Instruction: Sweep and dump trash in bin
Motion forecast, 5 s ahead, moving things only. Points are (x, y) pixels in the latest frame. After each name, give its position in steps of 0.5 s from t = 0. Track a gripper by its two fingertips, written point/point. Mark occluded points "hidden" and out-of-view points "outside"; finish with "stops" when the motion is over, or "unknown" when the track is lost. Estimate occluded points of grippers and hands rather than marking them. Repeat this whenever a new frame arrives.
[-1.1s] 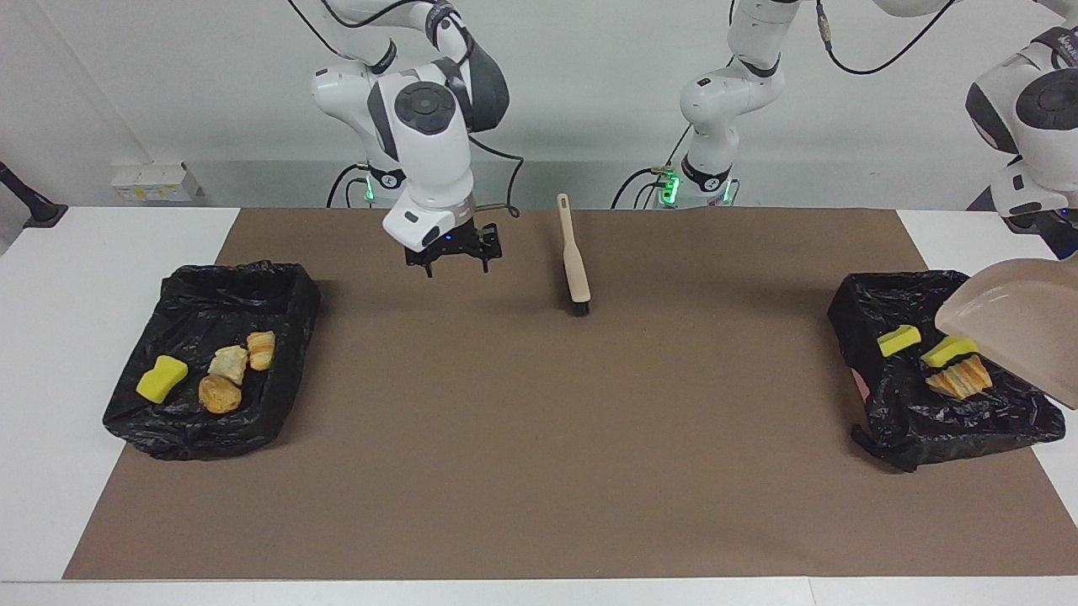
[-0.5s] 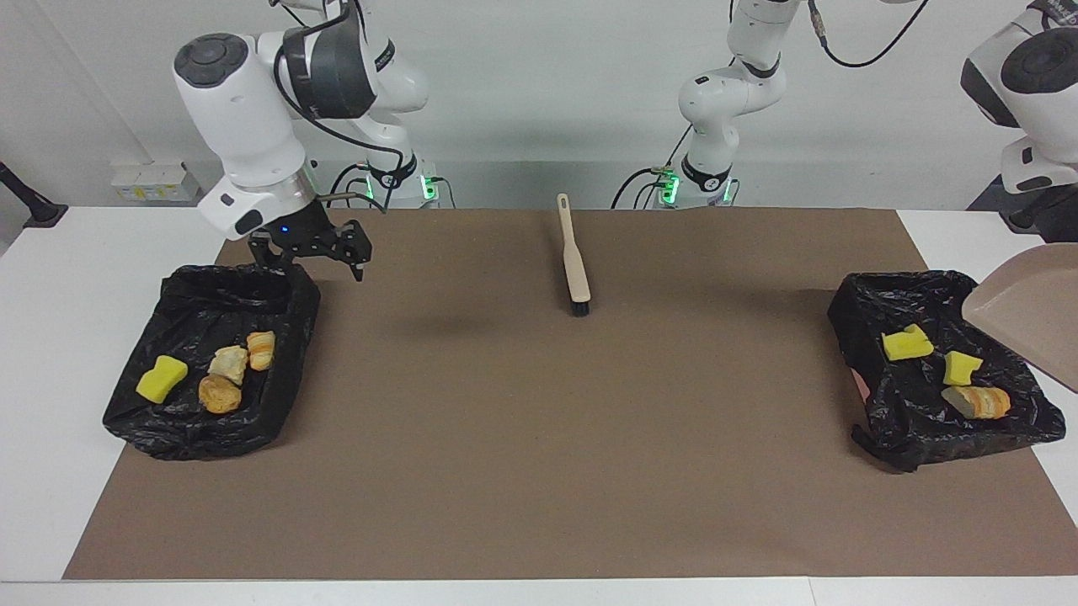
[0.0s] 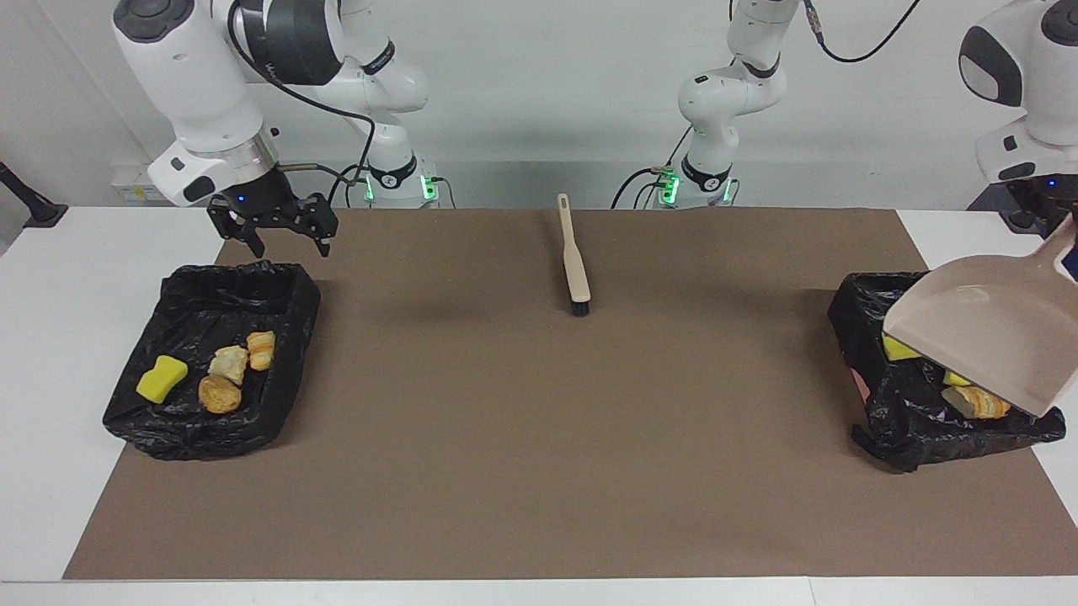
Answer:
beige dustpan: (987, 325) (771, 377) (709, 390) (584, 409) (562, 409) stops
robot's left gripper: (956, 247)/(980, 253) (761, 294)/(781, 296) (621, 329)/(638, 331) (569, 341)/(584, 343) (552, 346)/(581, 349) (597, 348)/(645, 346) (687, 322)/(737, 318) (771, 282)/(825, 278) (813, 225)/(872, 224) (819, 203)/(878, 202) (819, 197)/(877, 197)

